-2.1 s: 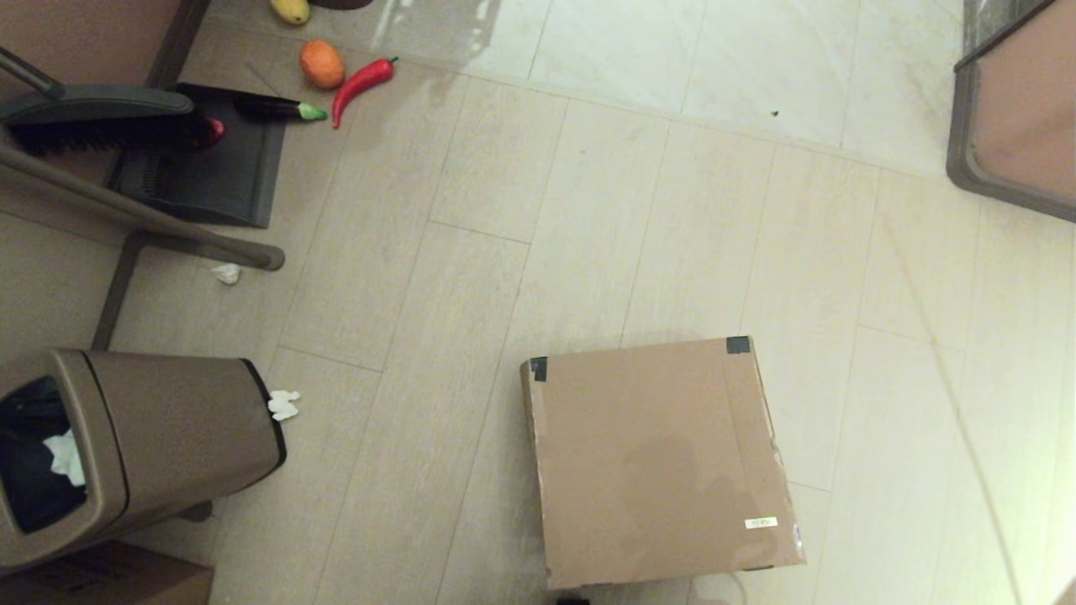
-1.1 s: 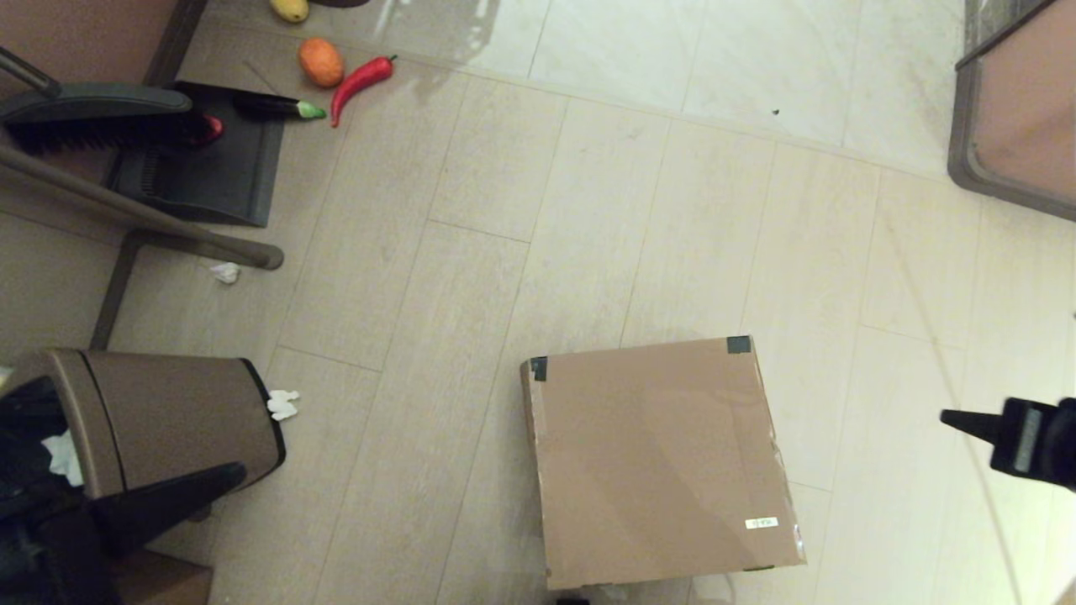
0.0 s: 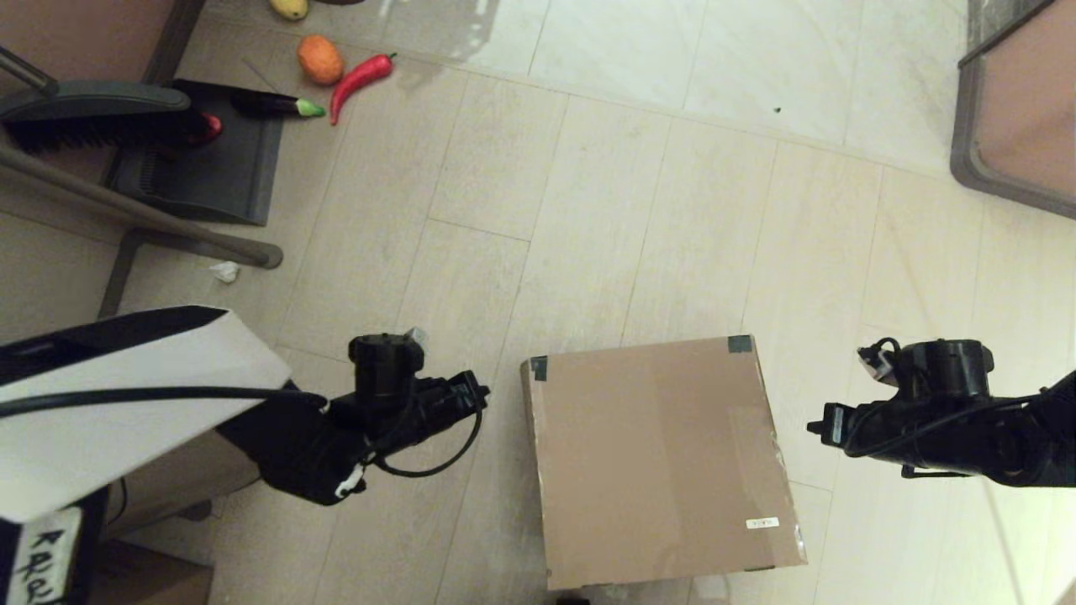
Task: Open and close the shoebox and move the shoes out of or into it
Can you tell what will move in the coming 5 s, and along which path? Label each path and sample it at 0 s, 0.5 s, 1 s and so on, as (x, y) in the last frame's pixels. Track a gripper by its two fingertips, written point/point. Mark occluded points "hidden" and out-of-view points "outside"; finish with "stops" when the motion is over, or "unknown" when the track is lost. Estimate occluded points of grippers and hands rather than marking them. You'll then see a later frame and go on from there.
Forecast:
brown cardboard shoebox: (656, 460) (643, 451) (629, 442) (617, 434) (617, 434) (617, 434) (617, 434) (615, 435) (616, 431) stops
robot's left gripper: (483, 397)/(485, 396) (525, 382)/(527, 382) (516, 342)/(517, 341) (451, 315)/(452, 314) (455, 382)/(456, 381) (492, 405)/(494, 404) (484, 414)/(486, 413) (494, 423)/(496, 422) (487, 412)/(489, 411) (480, 404)/(481, 403) (482, 395)/(483, 394)
robot's right gripper: (811, 423)/(812, 423) (787, 452)/(789, 452) (741, 441)/(742, 441) (740, 421)/(741, 421) (748, 439)/(749, 440) (739, 457)/(740, 457) (721, 468)/(722, 468) (726, 464)/(727, 464) (731, 457)/(733, 458) (735, 449)/(736, 450) (739, 445)/(740, 446)

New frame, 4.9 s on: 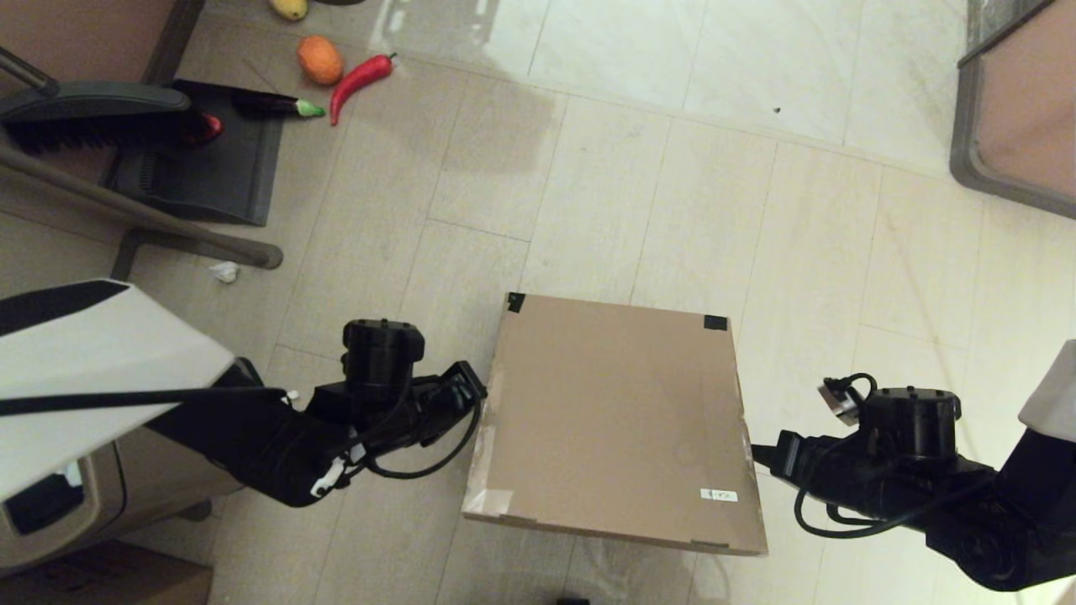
brown cardboard shoebox: (617, 425) (622, 424) (620, 423) (622, 423) (620, 422) (619, 419) (614, 402) (610, 391) (606, 376) (611, 322) (600, 268)
robot's left gripper: (480, 398)/(482, 397) (486, 391)/(488, 390) (484, 384)/(485, 383) (483, 378)/(485, 376) (477, 366)/(478, 365) (473, 360)/(475, 358) (458, 345)/(459, 344) (426, 318)/(428, 316) (406, 310)/(407, 308) (405, 318)/(407, 317) (389, 331)/(390, 329)
robot's right gripper: (738, 446)/(740, 447) (742, 444)/(743, 445) (740, 442)/(741, 443) (732, 445)/(733, 446) (733, 447)/(735, 447) (734, 452)/(735, 453) (740, 436)/(741, 438) (744, 417)/(745, 418) (747, 361)/(748, 363) (753, 285)/(753, 288) (738, 247)/(738, 249)

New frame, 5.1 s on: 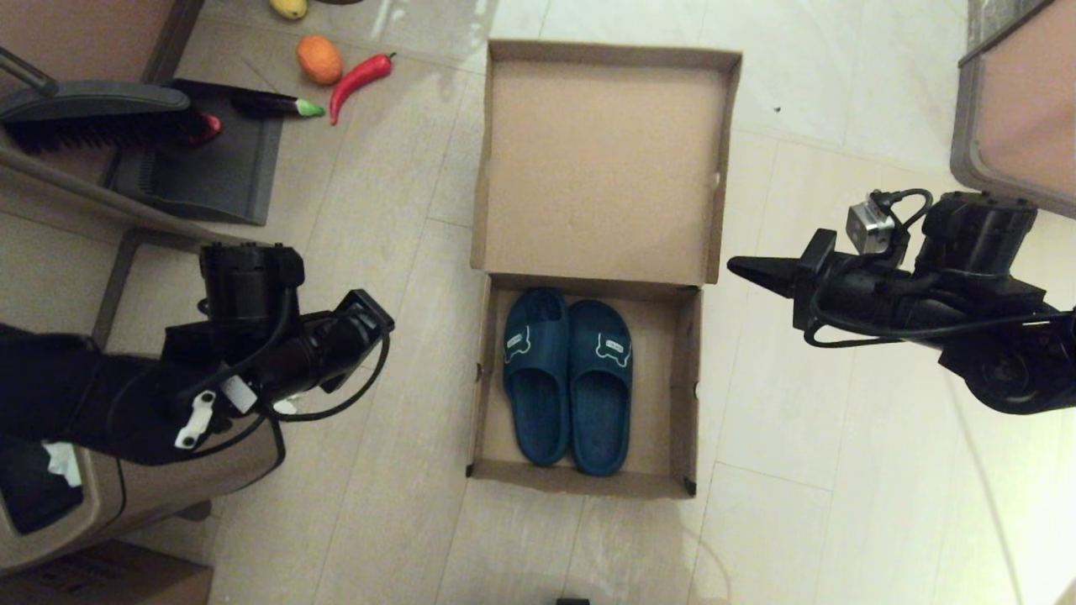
brown cardboard shoebox: (599, 261) (594, 308) (594, 309) (594, 309) (594, 309) (594, 309) (595, 308) stops
blue slipper: (538, 375) (538, 375) (538, 375) (538, 375) (538, 375) (538, 375) (540, 373) (543, 371) (546, 375) (552, 369) (599, 343)
blue slipper: (600, 387) (600, 387) (600, 387) (600, 387) (600, 387) (600, 387) (601, 385) (604, 382) (607, 387) (620, 383) (674, 361)
robot's left gripper: (384, 334)/(385, 333) (359, 384)/(361, 383) (357, 396)/(359, 395) stops
robot's right gripper: (734, 257)/(734, 259) (696, 373)/(698, 373) (600, 408)/(602, 408) (562, 413)/(594, 406) (538, 397)/(589, 389) (533, 385)/(588, 377) (543, 379)/(586, 374) (553, 375)/(579, 373) (558, 373)/(579, 370) (563, 374)/(585, 371) (592, 347)/(616, 345)

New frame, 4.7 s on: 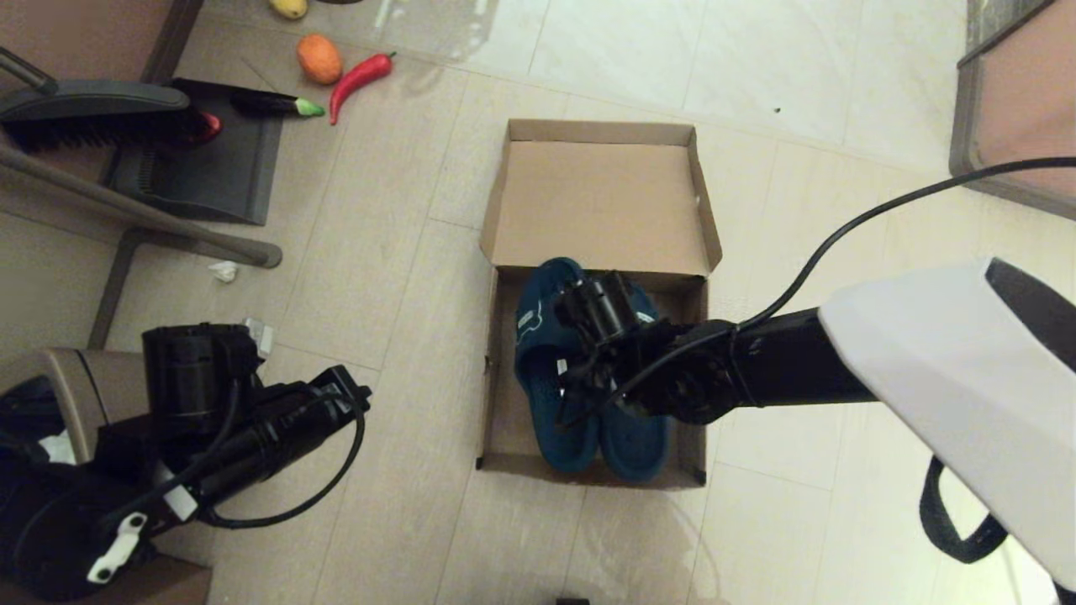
blue slipper: (557, 363) (635, 325) (715, 318) (790, 313) (789, 316) stops
blue slipper: (629, 378) (714, 347) (793, 344) (865, 343) (860, 340) (854, 338) stops
robot's left gripper: (358, 398)/(360, 397) (358, 402)/(360, 400) (360, 410)/(362, 409) (359, 417)/(361, 416) (359, 420)/(361, 418) (360, 420)/(362, 419) (355, 422)/(358, 420) (360, 405)/(362, 404) (405, 363)/(406, 362) (458, 348)/(459, 347) (471, 377)/(472, 377)
robot's right gripper: (571, 362)/(594, 360) (644, 328)/(670, 327) (789, 300)/(815, 305) (810, 325)/(832, 330) (817, 327)/(828, 330) (825, 330)/(836, 333) (807, 316)/(853, 321) (770, 308)/(821, 313) (758, 296)/(760, 296) (724, 292)/(726, 292) (698, 301)/(700, 301)

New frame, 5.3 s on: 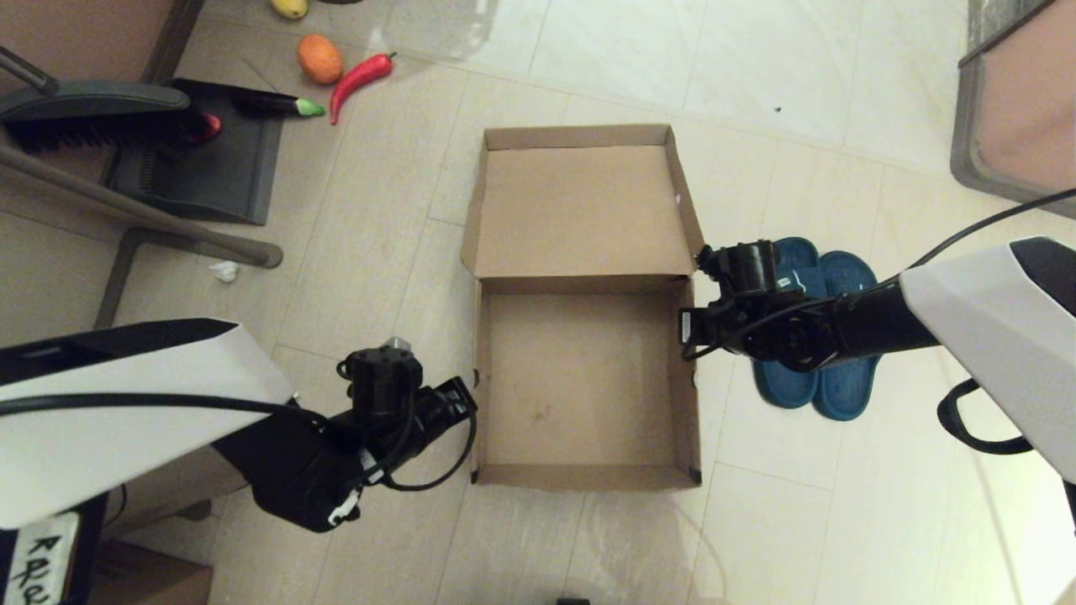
robot's left gripper: (462, 400)/(463, 400) (440, 427)/(442, 426) (420, 402)/(422, 401) (364, 396)/(365, 395) (350, 401)/(352, 400) (342, 407)/(344, 406) (342, 402)/(344, 401) stops
robot's right gripper: (698, 315)/(700, 315) (746, 323)/(748, 323) (812, 330)/(852, 335) (814, 331)/(873, 341) (802, 321)/(864, 332) (792, 314)/(853, 330) (790, 303)/(849, 319) (796, 306)/(854, 322) (794, 304)/(852, 320) (792, 299)/(845, 312) (803, 296)/(843, 306)

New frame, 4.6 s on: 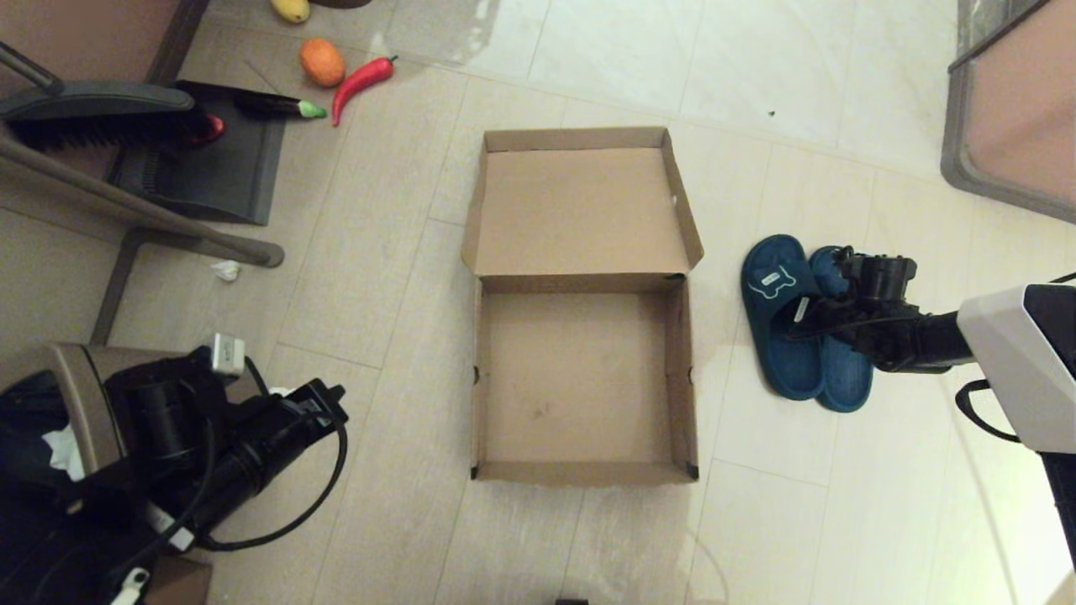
blue slipper: (783, 316) (791, 323) (799, 329) (820, 334) (856, 326) (731, 367) (599, 418) (543, 410) (531, 393) (541, 369) (549, 353)
blue slipper: (842, 328) (855, 340) (868, 353) (903, 356) (953, 348) (832, 364) (689, 409) (623, 407) (605, 392) (615, 369) (621, 353)
robot's right gripper: (795, 299)/(843, 311) (806, 296)/(844, 306) (825, 317)/(843, 322) (857, 314)/(868, 317) (886, 291)/(898, 294) (762, 309)/(774, 309) (615, 375)/(628, 373) (556, 371)/(567, 370) (559, 364)/(569, 363) (570, 341)/(580, 341) (575, 336)/(584, 335)

